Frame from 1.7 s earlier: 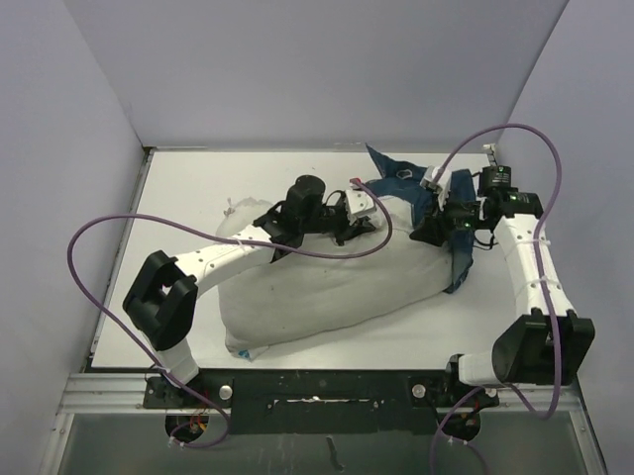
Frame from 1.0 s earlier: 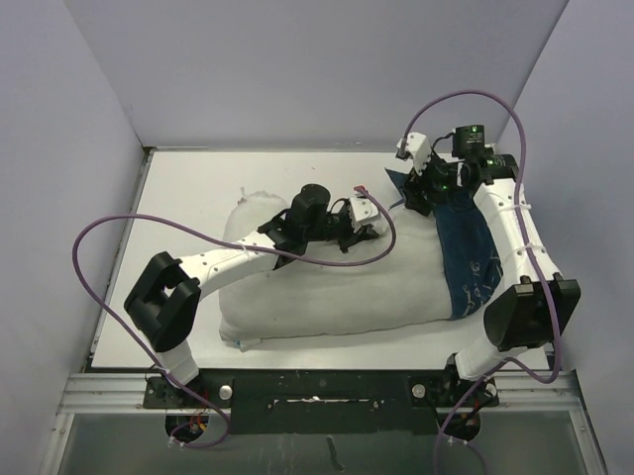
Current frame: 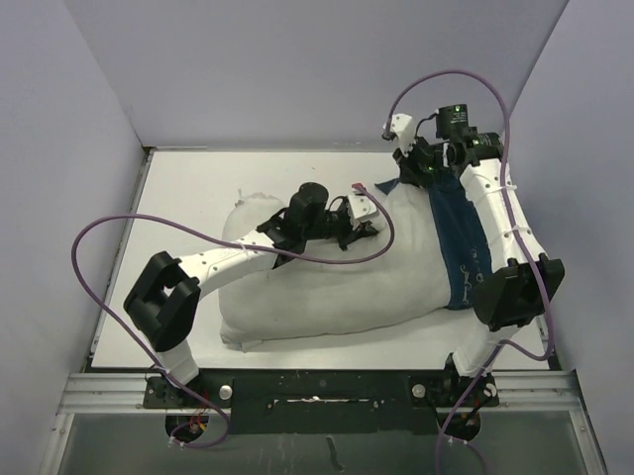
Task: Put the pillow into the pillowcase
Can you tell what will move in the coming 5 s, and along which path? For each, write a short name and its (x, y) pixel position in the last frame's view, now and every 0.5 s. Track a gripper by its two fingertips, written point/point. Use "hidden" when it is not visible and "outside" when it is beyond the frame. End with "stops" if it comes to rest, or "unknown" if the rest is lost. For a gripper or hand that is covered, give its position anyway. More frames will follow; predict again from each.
white pillow: (333, 265) (320, 259) (312, 255) (312, 255) (312, 256) stops
dark blue pillowcase: (456, 232) (421, 202) (400, 182) (399, 178) (400, 178) (402, 179) (407, 183) (409, 184) (410, 185) (413, 187) (408, 182)
robot's left gripper: (376, 230)/(377, 231) (348, 200)/(349, 201) (335, 193)/(336, 194) (338, 195)/(339, 196) (337, 196)/(338, 197) (341, 206)/(341, 207) stops
robot's right gripper: (400, 180)/(401, 178) (352, 182)/(354, 179) (365, 168)/(375, 136) (391, 178)/(408, 162) (395, 169)/(397, 168) (395, 143)/(401, 137) (385, 150)/(396, 137) (391, 146)/(403, 132) (388, 153)/(399, 140) (394, 156)/(397, 153) (372, 145)/(373, 144)

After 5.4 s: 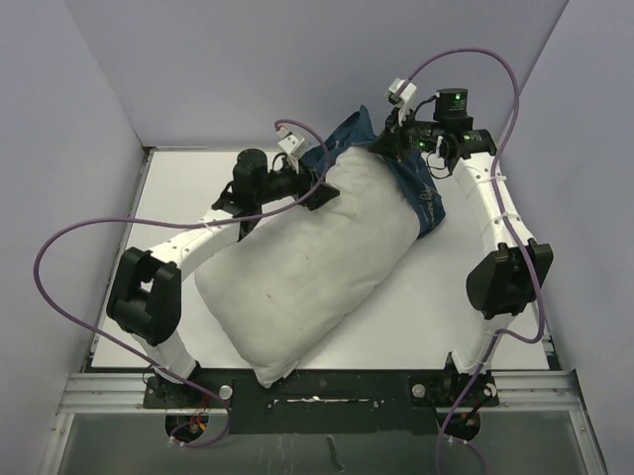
white pillow: (308, 255) (309, 258) (314, 258) (330, 249) (331, 243) (330, 252) (333, 256) (326, 258) (323, 269) (321, 274) (320, 274)
dark blue pillowcase: (394, 168) (399, 173) (411, 177) (425, 180) (431, 174) (431, 189) (439, 202) (424, 200) (419, 197) (420, 194) (416, 192)
robot's left gripper: (327, 179)/(339, 191) (328, 140)/(342, 148) (359, 170)/(361, 172) (385, 135)/(385, 137) (389, 145)/(389, 145) (383, 155)/(383, 156) (393, 180)/(393, 181) (381, 164)/(381, 165) (348, 178)/(356, 184) (320, 170)/(333, 185) (403, 223)/(403, 260)
robot's right gripper: (368, 148)/(369, 147) (367, 150)/(368, 149) (358, 153)/(359, 151) (345, 142)/(346, 141) (375, 159)/(377, 159) (358, 141)/(358, 141) (372, 167)/(373, 167) (344, 171)/(345, 170) (365, 192)/(368, 192) (346, 173)/(357, 161) (439, 201)/(459, 181)

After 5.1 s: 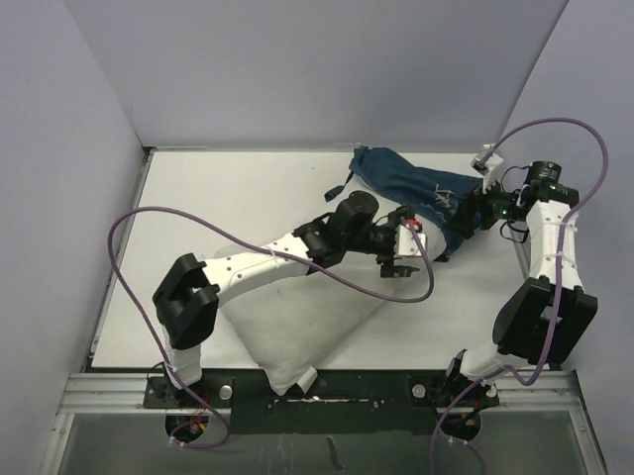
white pillow: (320, 274) (320, 274) (319, 273) (310, 264) (293, 259) (290, 258) (286, 258) (281, 240) (273, 220) (284, 207) (282, 222)
dark blue pillowcase: (414, 191) (414, 191) (412, 186) (384, 168) (364, 161) (361, 162) (358, 161) (379, 178) (399, 198) (410, 179) (414, 190)
robot's left gripper: (420, 229)/(418, 267) (434, 253)/(434, 269) (422, 246)/(423, 264) (404, 225)/(405, 226) (382, 212)/(383, 213) (377, 208)/(378, 209) (373, 202)/(374, 204) (349, 179)/(350, 180) (351, 154)/(352, 154) (365, 126)/(366, 127) (371, 179)/(372, 179)
robot's right gripper: (442, 226)/(463, 209) (446, 238)/(462, 228) (446, 233)/(449, 231) (438, 228)/(450, 218) (409, 222)/(428, 215) (388, 214)/(400, 205) (387, 203)/(388, 202) (377, 208)/(377, 206) (344, 180)/(344, 178) (356, 143)/(356, 142) (355, 223)/(355, 223)

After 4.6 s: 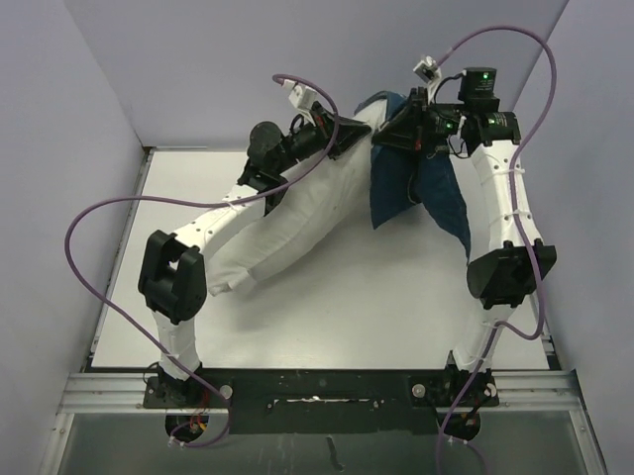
white pillow: (289, 203) (279, 228) (271, 240) (266, 241) (266, 238) (263, 236) (251, 232) (233, 232) (218, 237) (234, 250) (242, 257)
dark blue pillowcase: (414, 171) (414, 196) (405, 202) (397, 197) (398, 196) (397, 194) (394, 194) (391, 197) (378, 197) (401, 223) (410, 235)
robot's left gripper: (369, 126)/(370, 127) (373, 197)/(374, 197) (360, 212)/(368, 219) (381, 239)/(391, 256) (366, 256)/(385, 272) (366, 250)/(367, 250) (348, 225)/(348, 226) (331, 215)/(331, 216) (327, 216)/(327, 218) (300, 231)/(311, 246) (312, 250)/(316, 287)
robot's right gripper: (369, 141)/(370, 139) (361, 240)/(362, 238) (425, 232)/(428, 208) (436, 248)/(443, 218) (434, 227)/(436, 214) (447, 203)/(448, 201) (452, 169)/(453, 167) (463, 139)/(464, 137) (459, 146)/(461, 143) (454, 246)/(468, 225) (379, 265)/(375, 230)

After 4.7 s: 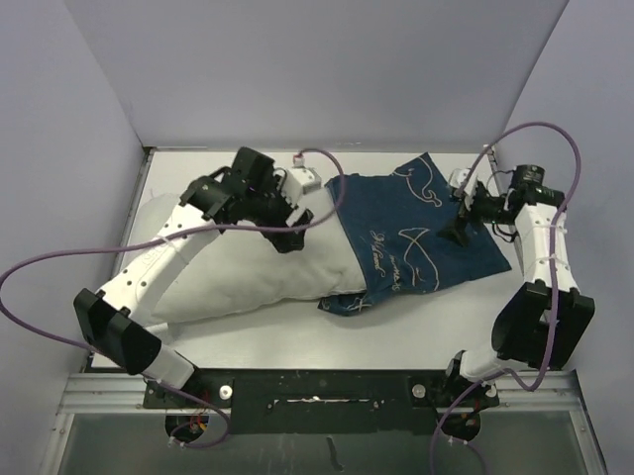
white pillow: (241, 256) (243, 257) (245, 257) (260, 253) (271, 254) (274, 253) (276, 250) (279, 248) (282, 247) (285, 246) (289, 244)
dark blue pillowcase: (411, 236) (410, 235) (408, 235) (409, 207) (419, 197) (421, 196) (425, 198) (427, 198) (428, 198) (429, 197) (433, 198)
robot's left gripper: (286, 224)/(303, 247) (323, 234)/(326, 269) (336, 250)/(337, 253) (346, 205)/(347, 205) (364, 211)/(365, 211) (365, 206)/(366, 206) (368, 194)/(369, 194) (373, 207)/(383, 213) (387, 202)/(394, 230) (396, 217)/(401, 231) (410, 215)/(411, 216)
robot's right gripper: (437, 234)/(449, 201) (366, 279)/(365, 248) (386, 255)/(394, 225) (398, 242)/(412, 228) (391, 246)/(410, 250) (392, 245)/(410, 252) (384, 235)/(385, 235) (401, 241)/(402, 241) (401, 247)/(402, 247) stops

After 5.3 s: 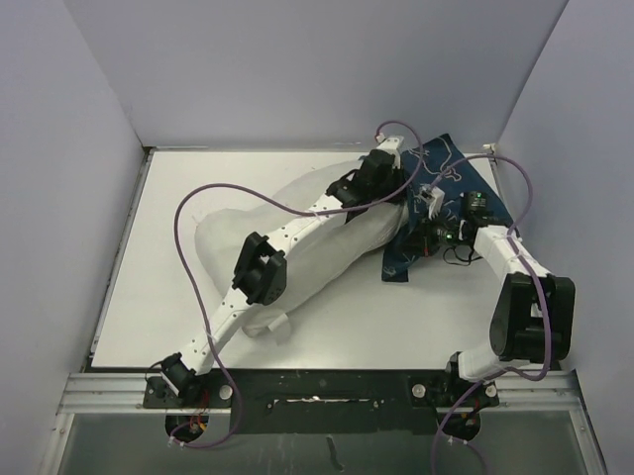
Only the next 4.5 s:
white pillow: (295, 242) (296, 243) (289, 244) (278, 248) (263, 249) (250, 246) (251, 243) (255, 241) (269, 243) (288, 263)
dark blue pillowcase: (441, 201) (433, 200) (430, 210) (423, 210) (419, 212) (409, 218) (403, 218) (399, 218) (418, 235) (444, 286)
robot's left gripper: (406, 190)/(407, 190) (406, 180)/(407, 180) (394, 182)/(395, 181) (387, 202)/(396, 191) (370, 215)/(384, 207) (340, 222)/(347, 222) (286, 203)/(311, 206) (262, 186)/(287, 186) (301, 190)/(302, 191) (349, 226)/(349, 227)
robot's right gripper: (397, 251)/(398, 250) (385, 253)/(385, 253) (367, 264)/(367, 264) (377, 256)/(380, 253) (421, 242)/(425, 230) (406, 231)/(412, 213) (375, 191)/(386, 173) (329, 172)/(345, 155) (339, 173)/(340, 172) (392, 198)/(404, 181)

